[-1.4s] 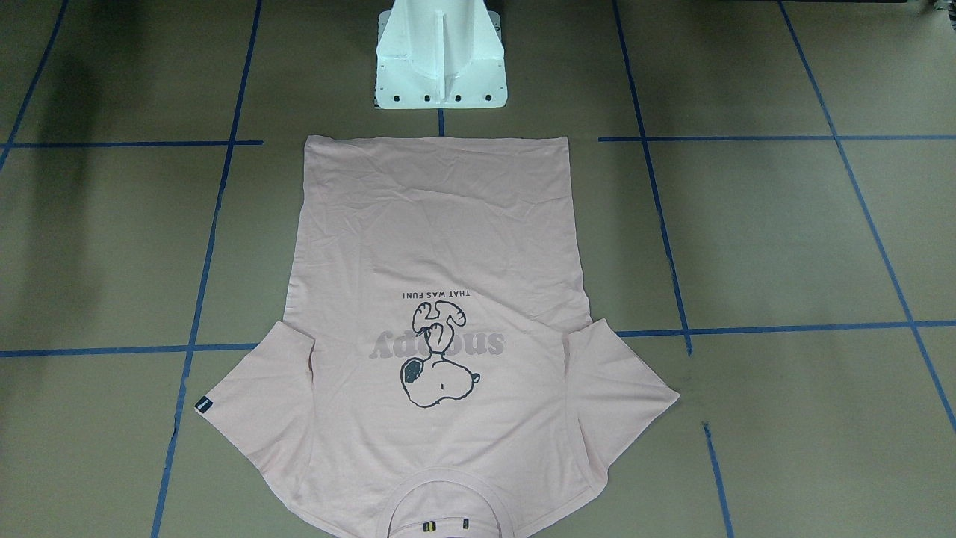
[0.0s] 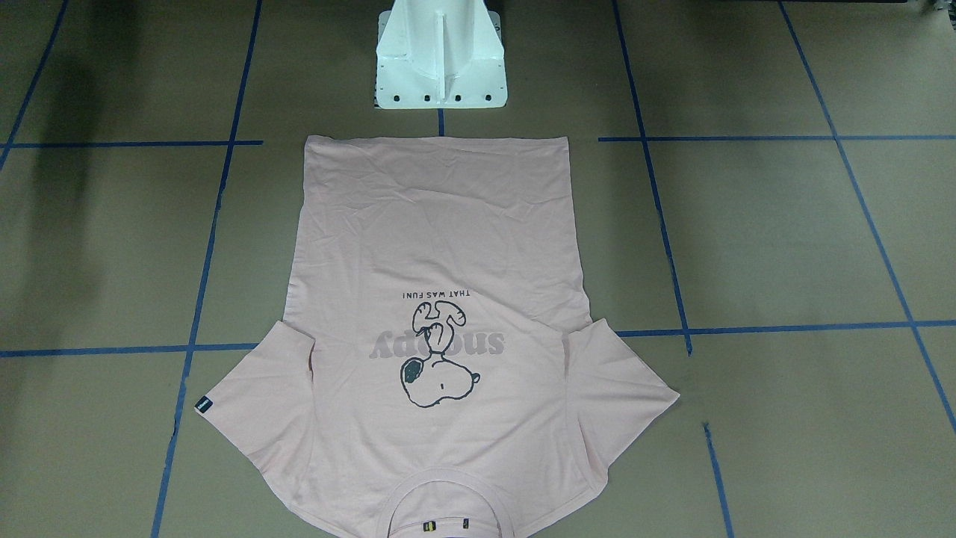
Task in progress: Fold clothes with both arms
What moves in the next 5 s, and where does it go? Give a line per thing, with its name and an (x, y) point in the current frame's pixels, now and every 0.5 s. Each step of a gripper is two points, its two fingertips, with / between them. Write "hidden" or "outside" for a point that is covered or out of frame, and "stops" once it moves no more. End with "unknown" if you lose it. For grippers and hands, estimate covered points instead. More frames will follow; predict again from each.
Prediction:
robot's right gripper: outside (160, 368)/(98, 378) (214, 405)/(165, 407) (218, 411)/(176, 412) (212, 413)/(189, 414) (209, 415)/(209, 415) (214, 417)/(214, 417) (221, 418)/(183, 418) (222, 417)/(184, 416) (207, 417)/(201, 417) (232, 418)/(231, 418)

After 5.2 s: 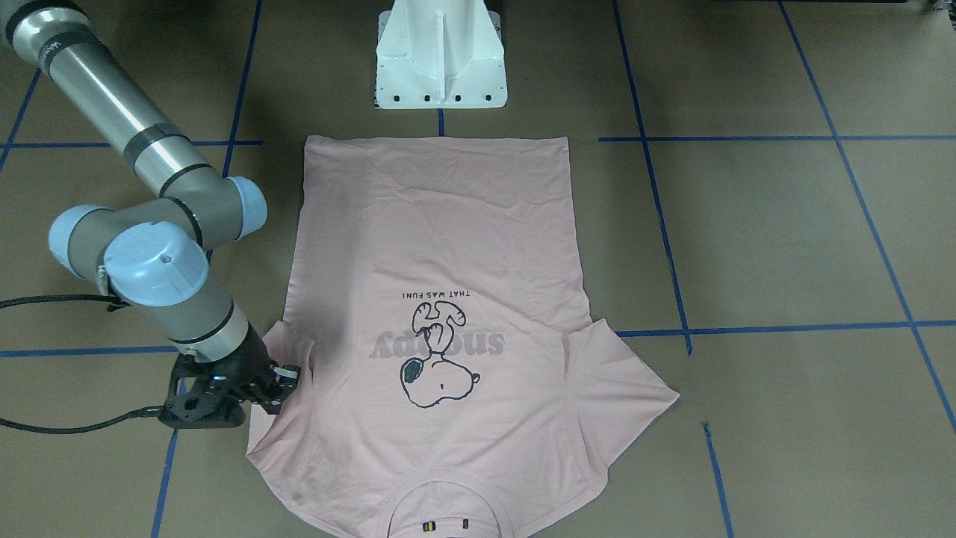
robot's left gripper: outside outside outside outside/(952, 137) (848, 233)/(798, 226) (699, 337)/(650, 337) (686, 388)/(647, 389) (678, 395)/(649, 396) (661, 398)/(660, 398) (610, 399)/(609, 399) (533, 380)/(532, 380)
robot's right gripper: (272, 413)/(271, 413) (331, 407)/(329, 407) (336, 424)/(335, 424) (357, 415)/(327, 415) (335, 349)/(277, 355) (271, 311)/(216, 318) (260, 307)/(205, 313) (260, 308)/(205, 314) (259, 310)/(204, 315) (256, 315)/(201, 319) (255, 320)/(200, 324)

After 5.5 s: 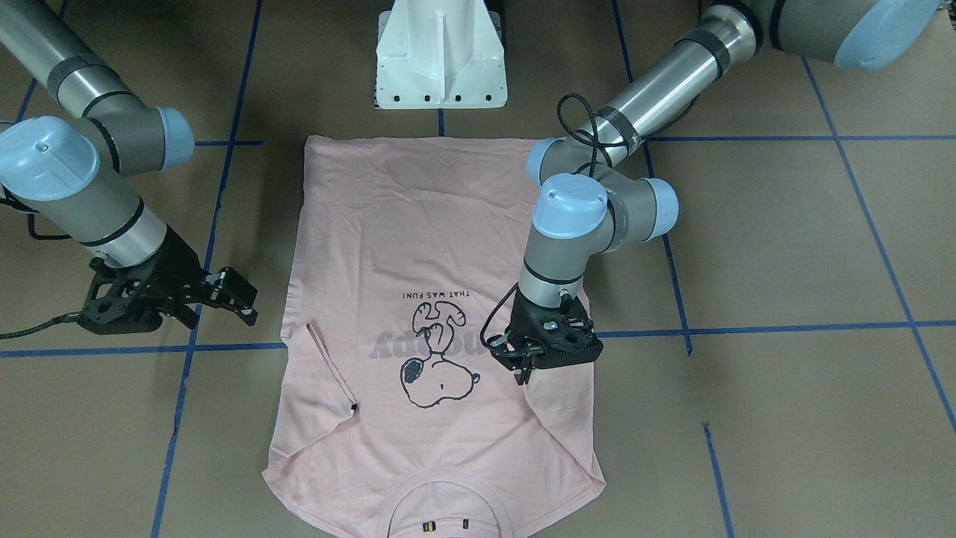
robot's left gripper: (517, 386)/(517, 387) (522, 397)/(518, 397) (536, 307)/(497, 303) (562, 249)/(527, 243) (572, 241)/(538, 237) (574, 241)/(537, 237) (574, 242)/(538, 238) (575, 244)/(539, 240) (573, 244)/(537, 239) (573, 242)/(537, 238) (568, 233)/(533, 230)
robot's right gripper: (254, 323)/(199, 327) (255, 323)/(200, 327) (300, 273)/(250, 274) (331, 186)/(293, 184) (332, 156)/(302, 150) (332, 150)/(303, 140) (330, 149)/(303, 138) (328, 149)/(302, 138) (323, 149)/(305, 141) (317, 145)/(316, 145) (322, 136)/(322, 136)

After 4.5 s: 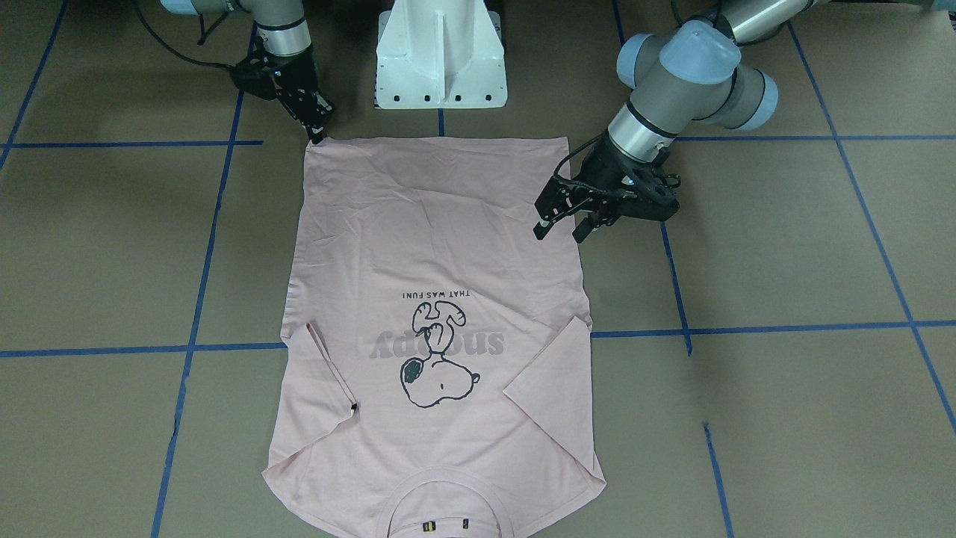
pink Snoopy T-shirt: (436, 345) (436, 345) (436, 344) (436, 344) (436, 344) (437, 342) (437, 340) (441, 339) (449, 339) (457, 338) (462, 341)
robot's left gripper: (573, 242)/(537, 238) (567, 231)/(532, 229) (554, 166)/(522, 172) (573, 156)/(545, 165) (574, 149)/(551, 158) (568, 145)/(549, 152) (557, 139)/(557, 139) (544, 83)/(544, 83) (540, 79)/(540, 79) (563, 172)/(562, 172) (624, 249)/(623, 249)
robot's right gripper: (317, 145)/(316, 144) (322, 136)/(322, 136) (324, 132)/(323, 132) (324, 132)/(324, 132) (324, 133)/(324, 132) (325, 132)/(325, 132) (325, 132)/(325, 132) (304, 113)/(304, 113) (300, 114)/(300, 114) (322, 216)/(322, 216) (289, 316)/(289, 316)

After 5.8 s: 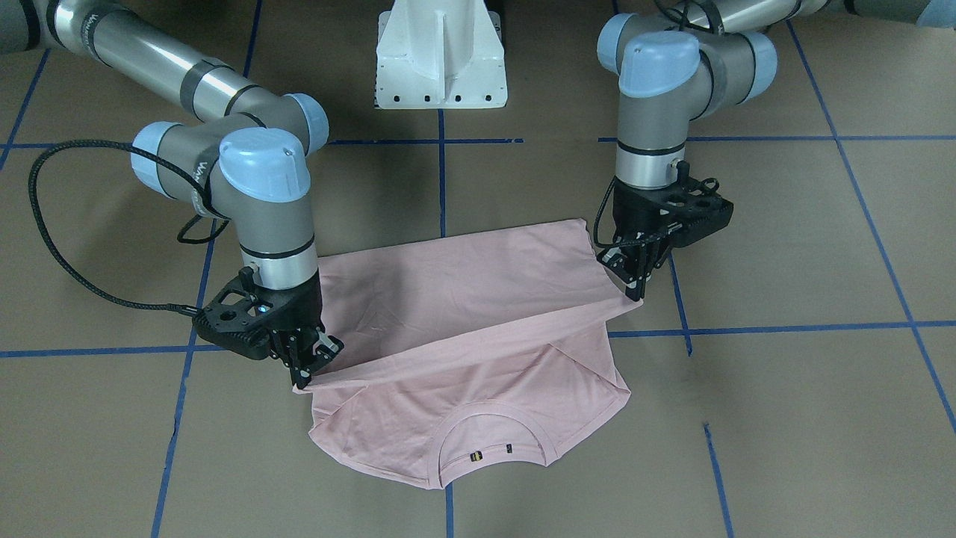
robot's left gripper: (636, 297)/(635, 297) (637, 350)/(637, 351) (640, 367)/(639, 368) (640, 369)/(640, 369) (641, 367)/(632, 372) (639, 367)/(628, 373) (626, 360)/(610, 367) (603, 339)/(585, 345) stops
robot's right gripper: (303, 384)/(302, 384) (317, 418)/(316, 418) (317, 432)/(316, 431) (316, 439)/(315, 439) (320, 446)/(320, 446) (318, 451)/(317, 451) (329, 460)/(290, 444) (321, 358)/(272, 342) (326, 301)/(293, 287) (315, 289)/(287, 275) (314, 287)/(290, 276)

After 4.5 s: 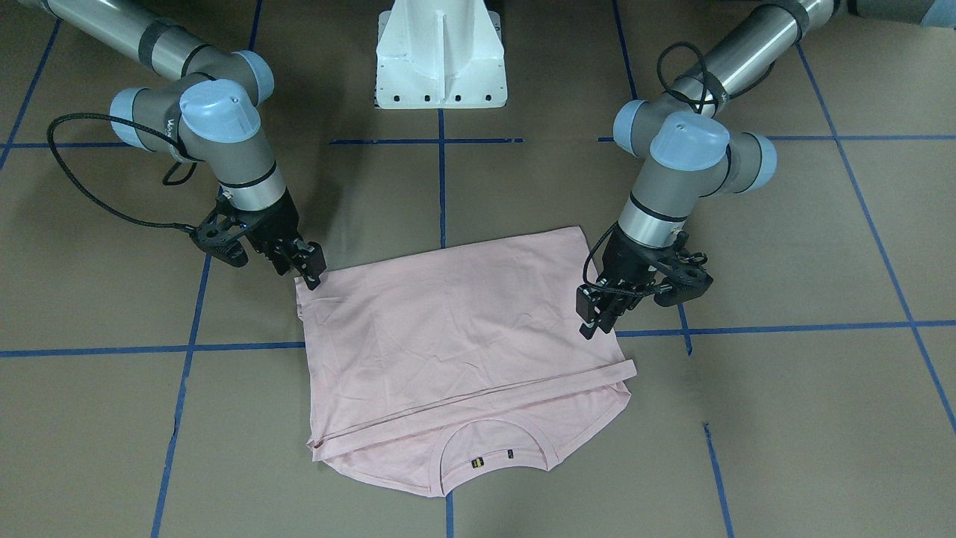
pink Snoopy T-shirt: (463, 362) (463, 362) (461, 360) (441, 338) (421, 314) (402, 278) (384, 243) (367, 212) (367, 212) (373, 218) (396, 245)
robot's left gripper: (602, 333)/(585, 339) (602, 333)/(585, 338) (603, 333)/(586, 338) (602, 333)/(584, 338) (566, 294)/(540, 297) (547, 216)/(509, 221) (534, 176)/(500, 188) (531, 182)/(507, 191) (532, 191)/(513, 198) (527, 199)/(527, 199) (553, 242)/(552, 243)
robot's right gripper: (315, 289)/(287, 275) (314, 287)/(291, 276) (309, 281)/(305, 279) (300, 263)/(300, 263) (297, 151)/(297, 151) (306, 60)/(306, 60) (306, 91)/(278, 83) (296, 132)/(261, 119) (292, 136)/(258, 123) stops

